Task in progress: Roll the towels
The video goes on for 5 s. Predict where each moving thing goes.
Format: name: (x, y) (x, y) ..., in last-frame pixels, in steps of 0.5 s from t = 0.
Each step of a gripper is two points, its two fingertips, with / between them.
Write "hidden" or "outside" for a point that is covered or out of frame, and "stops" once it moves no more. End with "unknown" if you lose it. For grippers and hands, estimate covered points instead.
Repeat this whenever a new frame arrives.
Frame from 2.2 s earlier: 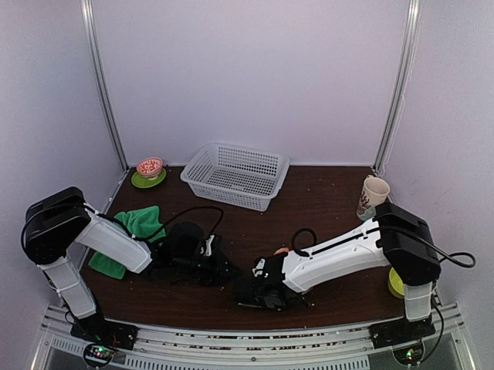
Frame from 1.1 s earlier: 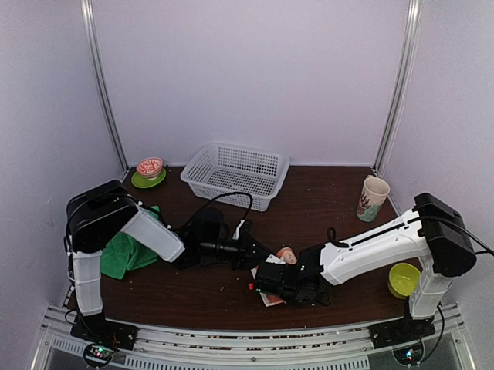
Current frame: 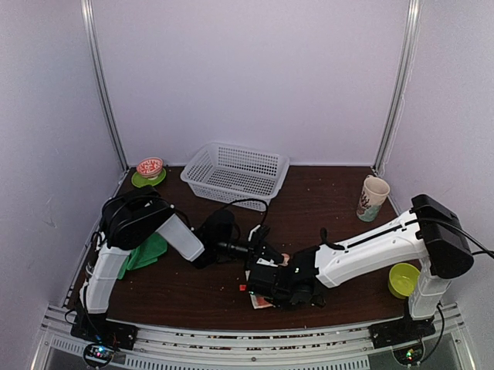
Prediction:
robot's left gripper: (282, 261)/(283, 259) (280, 264)/(281, 263) (277, 264)/(278, 263) (274, 266)/(275, 265) (274, 266)/(274, 265) (263, 267)/(265, 264) (243, 276)/(246, 273) (257, 259)/(258, 256) (270, 255)/(271, 252) (271, 270)/(272, 267) (274, 272)/(275, 271)
robot's right gripper: (277, 294)/(293, 270) (268, 293)/(294, 266) (286, 280)/(307, 277) (282, 277)/(301, 281) (280, 283)/(287, 285) (287, 278)/(289, 277) (286, 276)/(288, 275) (288, 279)/(289, 277) (286, 282)/(287, 280) (283, 287)/(284, 285) (281, 290)/(283, 283)

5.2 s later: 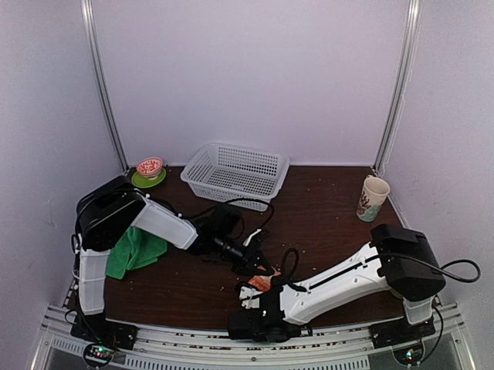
orange patterned towel: (266, 290) (268, 292) (270, 294) (270, 294) (269, 296) (272, 295) (272, 296) (273, 300) (274, 303) stops
robot's left gripper: (272, 275)/(273, 274) (272, 276)/(273, 276) (273, 276)/(274, 276) (274, 276)/(274, 276) (271, 277)/(272, 277) (263, 273)/(266, 272) (251, 280)/(254, 279) (260, 275)/(263, 274) (269, 297)/(271, 296) (269, 301)/(269, 301) (268, 302)/(268, 302)
robot's right gripper: (278, 296)/(284, 277) (272, 307)/(286, 280) (291, 270)/(311, 262) (282, 283)/(297, 282) (284, 289)/(285, 289) (287, 288)/(288, 287) (286, 294)/(288, 292) (284, 300)/(285, 298) (283, 310)/(289, 297) (283, 301)/(298, 280) (283, 300)/(296, 288)

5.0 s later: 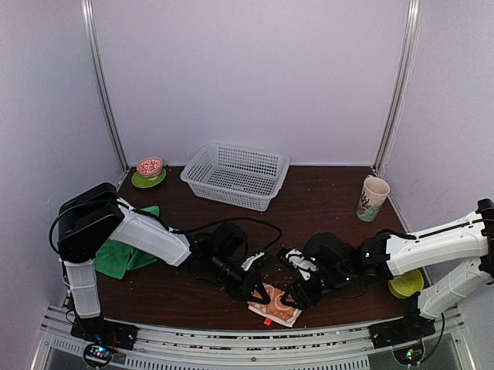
orange patterned towel: (276, 304) (274, 304) (273, 304) (272, 304) (270, 305) (268, 308) (279, 272) (295, 219) (306, 175) (307, 164) (305, 163)
white plastic basket: (235, 177) (235, 177) (235, 177) (235, 177) (235, 177) (235, 177) (235, 177) (235, 177) (236, 176) (240, 175) (248, 185)
robot's left gripper: (268, 302)/(268, 302) (257, 305)/(259, 305) (256, 307)/(257, 307) (258, 306)/(259, 306) (258, 306)/(259, 306) (257, 307)/(258, 307) (246, 291)/(248, 291) (204, 193)/(212, 189) (188, 178)/(211, 161) (196, 185)/(211, 173) (207, 184)/(209, 182)
robot's right gripper: (282, 302)/(295, 289) (275, 314)/(285, 302) (274, 314)/(288, 296) (272, 298)/(294, 283) (268, 316)/(286, 301) (264, 320)/(271, 314) (277, 311)/(280, 309) (294, 220)/(297, 220) (304, 178)/(308, 179) (303, 168)/(307, 169) (301, 167)/(304, 167)

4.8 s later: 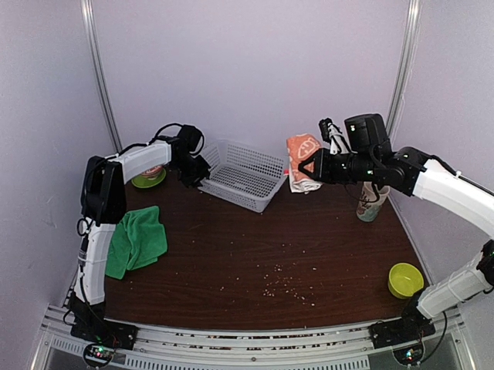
orange patterned towel: (304, 163) (306, 163) (296, 196) (286, 217) (286, 230) (286, 233) (286, 233) (286, 233) (286, 231) (286, 221) (289, 204)
white plastic basket: (242, 175) (259, 200) (263, 240) (261, 252) (260, 252) (260, 252) (260, 252) (260, 252) (261, 250) (267, 241) (280, 222)
robot's left gripper: (203, 185)/(208, 180) (213, 190)/(215, 188) (237, 217)/(240, 217) (238, 217)/(241, 217) (239, 217)/(241, 217) (239, 217)/(241, 217) (239, 217)/(241, 217) (239, 217)/(242, 217) (239, 217)/(242, 217) (239, 209)/(241, 209) (248, 191)/(250, 189)
robot's right gripper: (301, 167)/(304, 168) (302, 168)/(306, 168) (297, 198)/(300, 196) (281, 223)/(284, 221) (289, 231)/(292, 228) (288, 241)/(298, 229) (282, 210)/(298, 197) (286, 225)/(292, 221) (285, 224)/(298, 218) (304, 171)/(325, 169) (335, 197)/(356, 198)

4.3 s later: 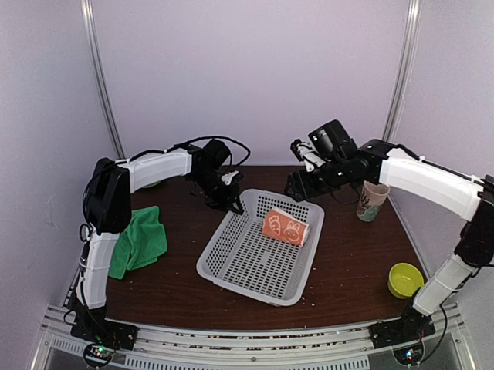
orange patterned towel: (286, 227) (288, 210) (291, 193) (292, 182) (290, 182) (291, 181) (292, 177) stops
white plastic basket: (262, 247) (275, 228) (288, 210) (296, 199) (294, 200) (294, 198) (297, 193) stops
green towel: (131, 242) (131, 242) (131, 242) (131, 242) (131, 242) (131, 242) (131, 242) (139, 246) (163, 254) (168, 258) (168, 260)
robot's left gripper: (239, 214)/(241, 213) (244, 197)/(246, 196) (254, 186)/(255, 184) (249, 191)/(261, 181) (209, 166)/(231, 149) (117, 224)/(145, 210) (120, 249)/(137, 240) (153, 227)/(154, 227) (166, 210)/(166, 210) (175, 229)/(175, 228) (141, 223)/(168, 214)
robot's right gripper: (286, 191)/(306, 186) (332, 187)/(353, 188) (340, 197)/(361, 199) (340, 198)/(360, 200) (299, 237)/(317, 233) (283, 239)/(301, 241) (297, 222)/(315, 227) (267, 234)/(285, 231) (285, 217)/(304, 214) (243, 261)/(260, 257) (221, 254)/(237, 253)

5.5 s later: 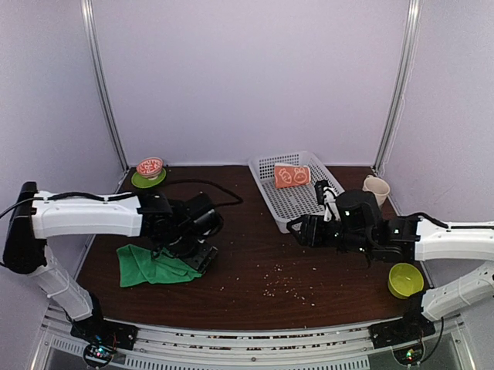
green towel: (168, 261) (168, 261) (168, 261) (168, 261) (171, 263) (171, 263) (171, 263) (171, 263) (171, 263) (174, 260) (219, 174)
robot's left gripper: (188, 249)/(209, 262) (195, 257)/(207, 269) (193, 264)/(202, 276) (196, 262)/(197, 263) (197, 257)/(201, 262) (198, 260)/(206, 269) (198, 260)/(208, 272) (199, 261)/(207, 270) (203, 264)/(203, 265) (201, 235)/(202, 236) (209, 68)/(210, 68)
robot's right gripper: (287, 226)/(304, 227) (292, 232)/(309, 232) (293, 232)/(310, 232) (293, 232)/(310, 232) (293, 232)/(310, 232) (294, 232)/(311, 232) (294, 232)/(311, 232) (294, 233)/(311, 232) (294, 233)/(311, 232) (296, 230)/(313, 230) (324, 202)/(340, 203)

